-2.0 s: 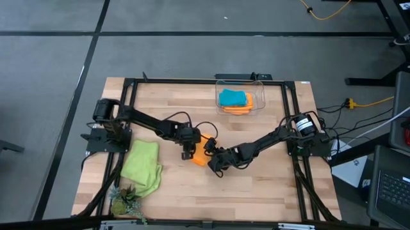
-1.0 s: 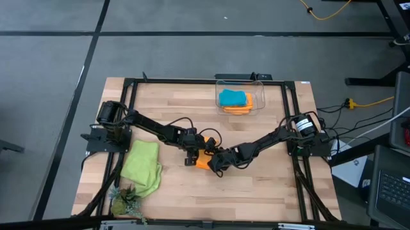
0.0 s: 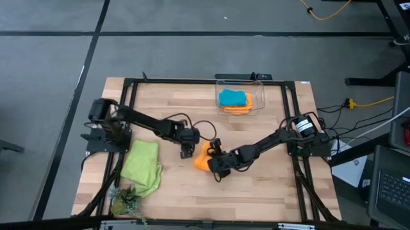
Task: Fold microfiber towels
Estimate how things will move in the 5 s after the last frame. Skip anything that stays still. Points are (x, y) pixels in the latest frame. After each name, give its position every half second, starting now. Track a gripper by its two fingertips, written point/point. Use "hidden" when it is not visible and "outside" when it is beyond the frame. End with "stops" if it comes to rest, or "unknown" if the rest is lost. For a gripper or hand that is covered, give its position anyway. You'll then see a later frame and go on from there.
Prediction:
orange microfiber towel: (208, 157) (217, 141) (229, 116) (236, 93) (235, 97) stops
robot's left gripper: (191, 139)/(192, 145) (182, 127)/(184, 134) (172, 130)/(174, 136) (172, 132)/(174, 138) (173, 131)/(174, 138) (173, 131)/(174, 138) (173, 131)/(174, 138) (173, 131)/(175, 137) (172, 131)/(174, 137) (153, 150)/(156, 156) (143, 159)/(146, 164)
robot's right gripper: (209, 157)/(209, 156) (213, 150)/(213, 149) (234, 116)/(234, 116) (241, 93)/(241, 92) (238, 95)/(238, 93) (235, 100)/(238, 92) (233, 97)/(239, 89) (234, 101)/(242, 96) (235, 98)/(243, 92) (234, 113)/(240, 104) (240, 136)/(243, 126)

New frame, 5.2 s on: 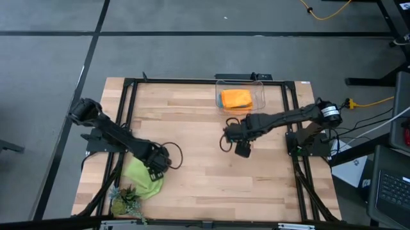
green microfiber towel: (144, 172) (206, 160) (206, 160) (206, 160) (206, 160) (206, 160) (206, 160) (206, 159) (207, 159) (206, 159) (204, 161)
robot's left gripper: (154, 164)/(156, 169) (193, 158)/(192, 165) (178, 148)/(178, 155) (178, 148)/(178, 155) (178, 149)/(178, 156) (178, 149)/(178, 156) (179, 149)/(179, 156) (179, 149)/(180, 156) (181, 150)/(181, 157) (181, 149)/(182, 156) (191, 145)/(191, 152)
robot's right gripper: (243, 142)/(246, 132) (247, 157)/(249, 146) (224, 151)/(228, 139) (216, 139)/(219, 129) (215, 141)/(217, 132) (210, 139)/(212, 130) (207, 139)/(209, 131) (209, 141)/(210, 135) (209, 141)/(211, 137) (207, 137)/(207, 137) (203, 142)/(203, 142)

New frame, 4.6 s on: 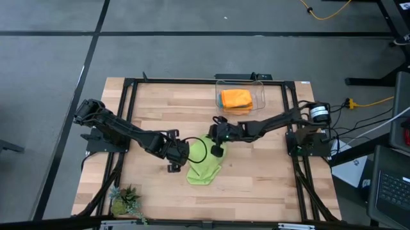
green microfiber towel: (206, 160) (204, 162) (205, 161) (208, 158) (209, 157) (210, 156) (210, 154) (211, 149) (210, 148) (206, 148) (205, 149)
robot's left gripper: (182, 149)/(182, 155) (194, 145)/(194, 152) (199, 146)/(199, 153) (199, 151)/(199, 158) (199, 151)/(199, 158) (200, 143)/(201, 150) (202, 142)/(203, 149) (203, 140)/(204, 146) (204, 139)/(204, 140) (184, 130)/(184, 130) (170, 118)/(170, 118)
robot's right gripper: (206, 138)/(206, 137) (203, 143)/(203, 143) (204, 144)/(204, 143) (211, 138)/(211, 138) (216, 139)/(216, 138) (216, 139)/(216, 139) (216, 140)/(216, 140) (217, 143)/(217, 143) (217, 143)/(217, 143) (222, 143)/(222, 143) (228, 131)/(228, 131)

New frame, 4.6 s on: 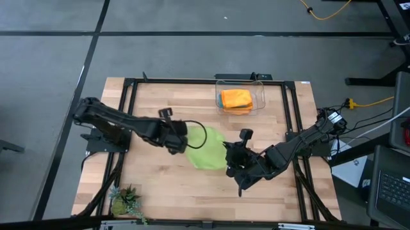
green microfiber towel: (205, 148) (205, 149) (204, 150) (200, 163) (192, 182) (191, 183) (195, 172) (199, 160) (199, 160) (202, 162) (205, 166)
robot's left gripper: (179, 126)/(179, 126) (170, 117)/(170, 117) (165, 131)/(165, 131) (161, 168)/(161, 168) (158, 186)/(158, 186) (160, 166)/(160, 166) (161, 136)/(161, 136) (163, 143)/(163, 143) (168, 157)/(168, 157) (164, 155)/(164, 155) (173, 166)/(173, 166)
robot's right gripper: (224, 143)/(224, 143) (230, 126)/(230, 126) (231, 142)/(231, 141) (219, 181)/(219, 181) (218, 184)/(218, 183) (216, 163)/(216, 163) (218, 132)/(218, 132) (218, 140)/(218, 140) (220, 158)/(220, 158) (226, 165)/(226, 165) (224, 179)/(224, 178)

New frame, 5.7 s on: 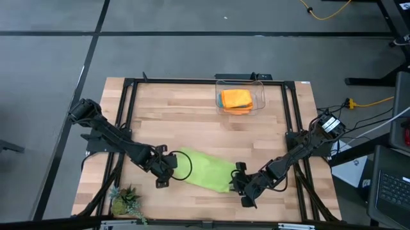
green microfiber towel: (205, 170) (205, 170) (205, 171) (205, 171) (205, 171) (204, 164) (203, 160) (202, 159) (197, 158) (199, 152) (199, 152)
robot's left gripper: (171, 167)/(171, 172) (175, 164)/(175, 171) (170, 159)/(169, 165) (163, 165)/(162, 170) (164, 166)/(163, 172) (166, 165)/(165, 171) (169, 161)/(168, 167) (170, 161)/(170, 167) (170, 161)/(170, 167) (171, 161)/(171, 167) (173, 164)/(173, 170)
robot's right gripper: (230, 190)/(229, 184) (228, 182)/(228, 175) (216, 161)/(219, 155) (206, 153)/(207, 148) (203, 159)/(204, 153) (205, 157)/(206, 151) (200, 143)/(203, 137) (199, 169)/(197, 163) (190, 164)/(190, 158) (184, 150)/(188, 145) (198, 150)/(200, 143)

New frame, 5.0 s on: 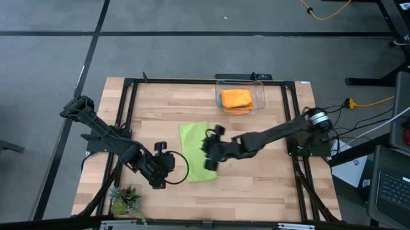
green microfiber towel: (199, 152) (199, 152) (199, 152) (199, 152) (199, 152) (198, 152) (199, 153) (196, 166) (193, 178) stops
robot's left gripper: (173, 164)/(173, 170) (187, 177)/(187, 183) (197, 178)/(197, 186) (196, 175)/(195, 185) (195, 175)/(194, 185) (195, 175)/(194, 184) (194, 176)/(194, 178) (192, 180)/(192, 180) (193, 198)/(193, 198) (186, 189)/(186, 189) (184, 172)/(184, 172)
robot's right gripper: (198, 150)/(200, 143) (219, 172)/(218, 165) (219, 180)/(216, 173) (217, 184)/(214, 177) (216, 185)/(212, 174) (216, 185)/(212, 175) (213, 181)/(212, 178) (211, 180)/(211, 180) (211, 194)/(211, 194) (206, 183)/(206, 183) (203, 163)/(203, 163)

